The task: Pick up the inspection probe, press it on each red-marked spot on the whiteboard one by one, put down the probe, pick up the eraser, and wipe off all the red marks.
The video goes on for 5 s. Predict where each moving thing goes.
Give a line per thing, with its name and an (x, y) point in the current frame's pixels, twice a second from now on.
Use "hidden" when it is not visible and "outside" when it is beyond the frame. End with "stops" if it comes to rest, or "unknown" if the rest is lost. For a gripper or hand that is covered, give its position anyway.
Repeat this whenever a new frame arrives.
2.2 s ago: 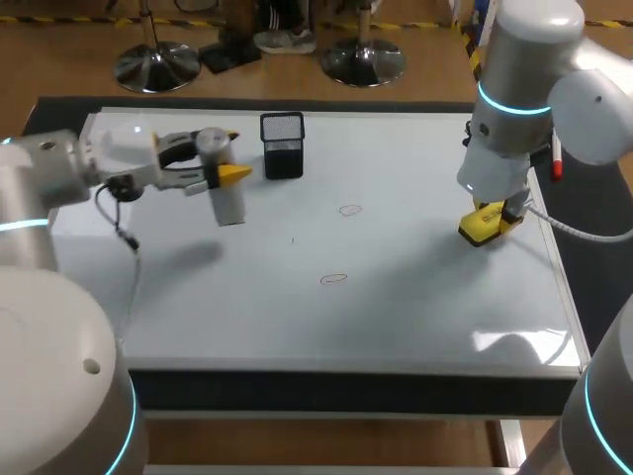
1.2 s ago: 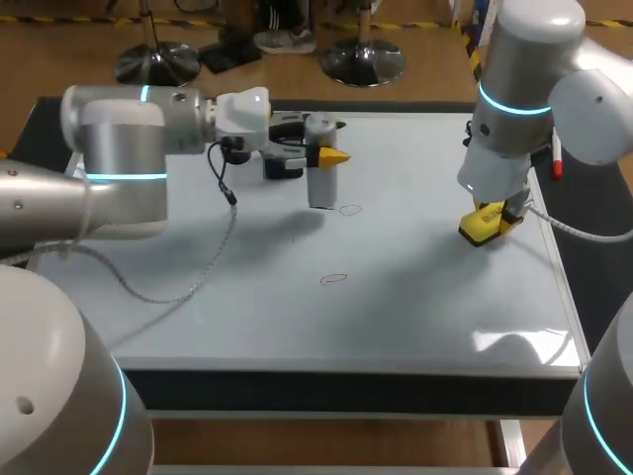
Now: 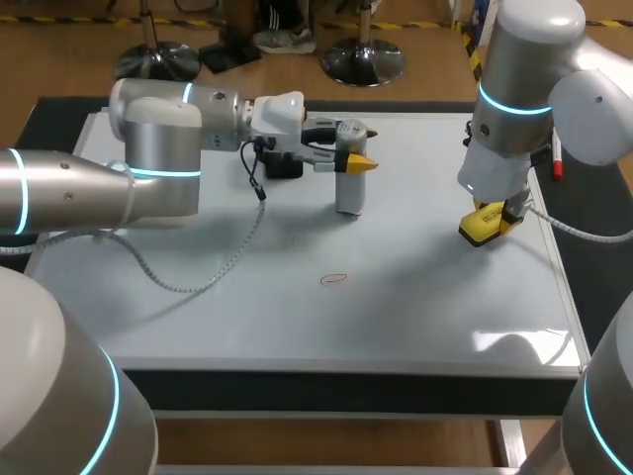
gray inspection probe: (350, 167) (350, 169) (350, 169) (353, 166) (359, 156) (355, 129) (351, 101) (349, 89) stops
yellow whiteboard eraser: (490, 220) (490, 220) (490, 220) (490, 220) (490, 220) (490, 220) (490, 220) (490, 220) (490, 220) (470, 217) (417, 211)
robot's left gripper: (369, 145) (369, 147) (370, 147) (370, 147) (378, 135) (377, 100) (371, 77) (366, 67) stops
robot's right gripper: (494, 220) (494, 220) (494, 220) (494, 220) (494, 220) (494, 220) (494, 220) (494, 220) (494, 220) (488, 219) (416, 208)

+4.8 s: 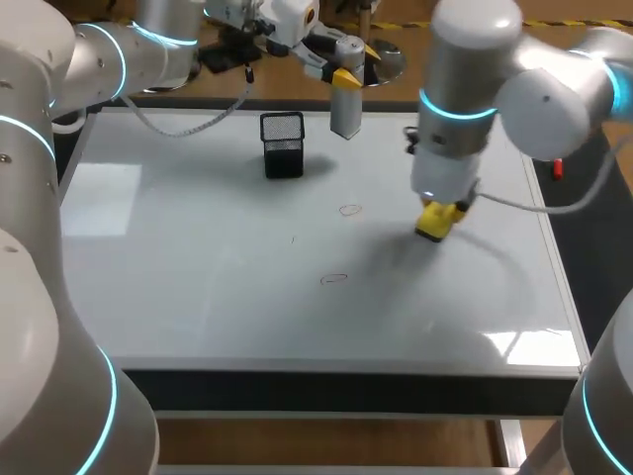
yellow whiteboard eraser: (441, 214) (382, 206) (344, 204) (335, 204) (347, 205) (365, 205) (389, 204) (435, 193) (470, 204) (479, 209) (480, 209)
robot's right gripper: (446, 211) (383, 204) (338, 201) (327, 204) (341, 205) (368, 209) (390, 203) (437, 190) (475, 205) (482, 208) (482, 208)

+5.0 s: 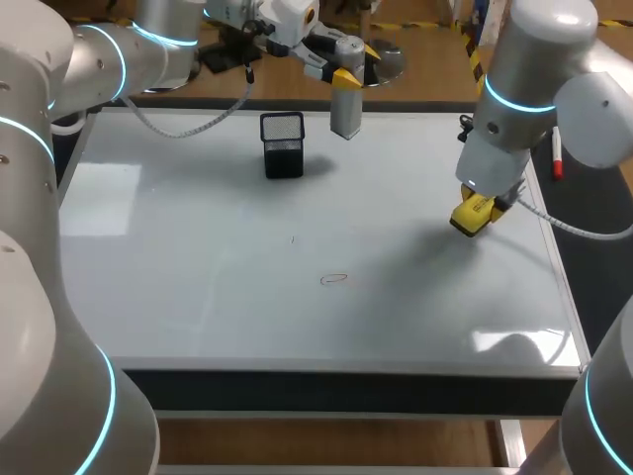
gray inspection probe: (347, 87) (342, 96) (339, 121) (328, 158) (326, 189) (326, 213) (328, 228) (331, 235) stops
robot's left gripper: (366, 68) (359, 78) (355, 104) (343, 144) (342, 181) (345, 199) (342, 217) (350, 221) stops

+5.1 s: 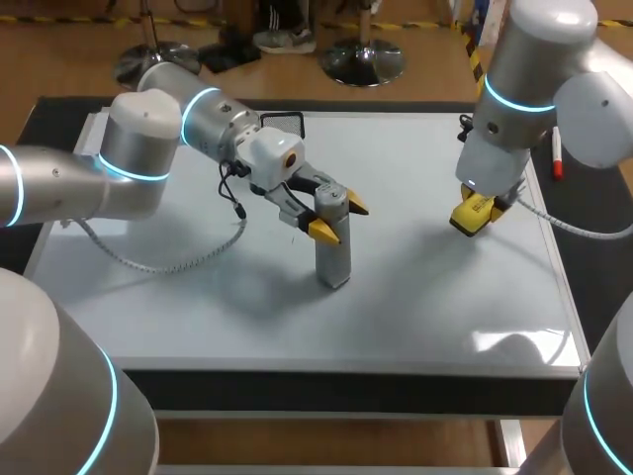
gray inspection probe: (332, 237) (312, 209) (262, 169) (217, 151) (191, 153) (180, 158) stops
yellow whiteboard eraser: (480, 209) (480, 209) (480, 209) (480, 209) (480, 209) (480, 209) (459, 221) (438, 233) (391, 251) (347, 259) (332, 266)
robot's left gripper: (350, 221) (327, 195) (278, 156) (232, 138) (206, 138) (195, 143) stops
robot's right gripper: (482, 208) (482, 208) (482, 208) (482, 208) (482, 208) (482, 208) (482, 208) (445, 227) (391, 247) (345, 257) (317, 263)

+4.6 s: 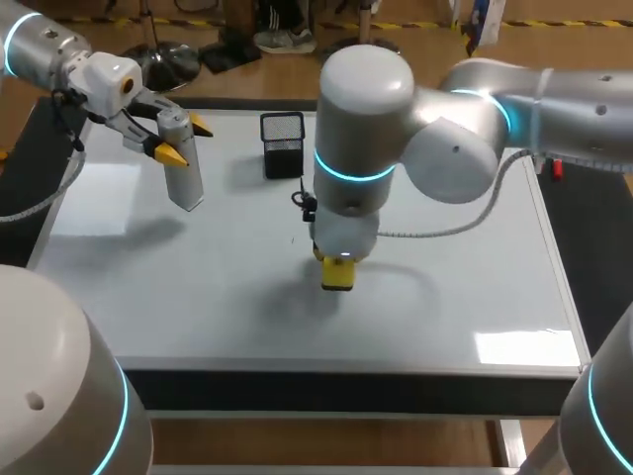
yellow whiteboard eraser: (339, 260) (331, 267) (322, 273) (339, 273) (368, 267) (371, 260) (377, 240) (377, 226) (375, 209) (373, 176) (371, 159)
robot's right gripper: (338, 257) (315, 266) (314, 274) (334, 273) (371, 267) (370, 257) (378, 234) (378, 233) (375, 207) (372, 173) (371, 158)

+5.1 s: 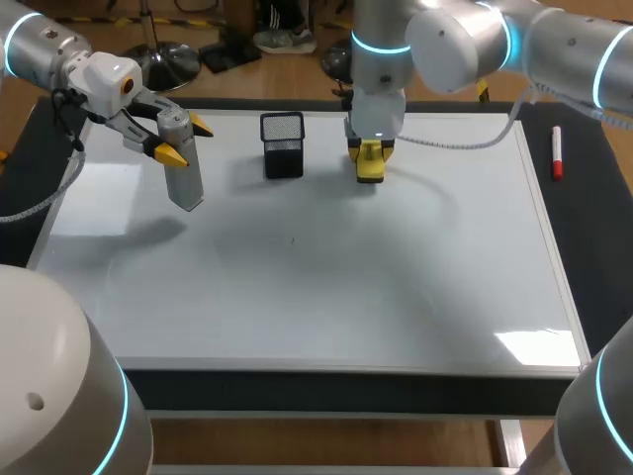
gray inspection probe: (180, 158) (180, 158) (180, 158) (180, 158) (180, 158) (180, 158) (180, 158) (180, 158) (180, 158) (180, 158) (181, 143)
robot's left gripper: (195, 143) (195, 143) (195, 143) (195, 143) (195, 143) (195, 143) (195, 143) (195, 143) (195, 143) (195, 143) (199, 124)
robot's right gripper: (370, 157) (363, 158) (364, 162) (362, 163) (370, 156) (392, 132) (402, 105) (405, 82) stops

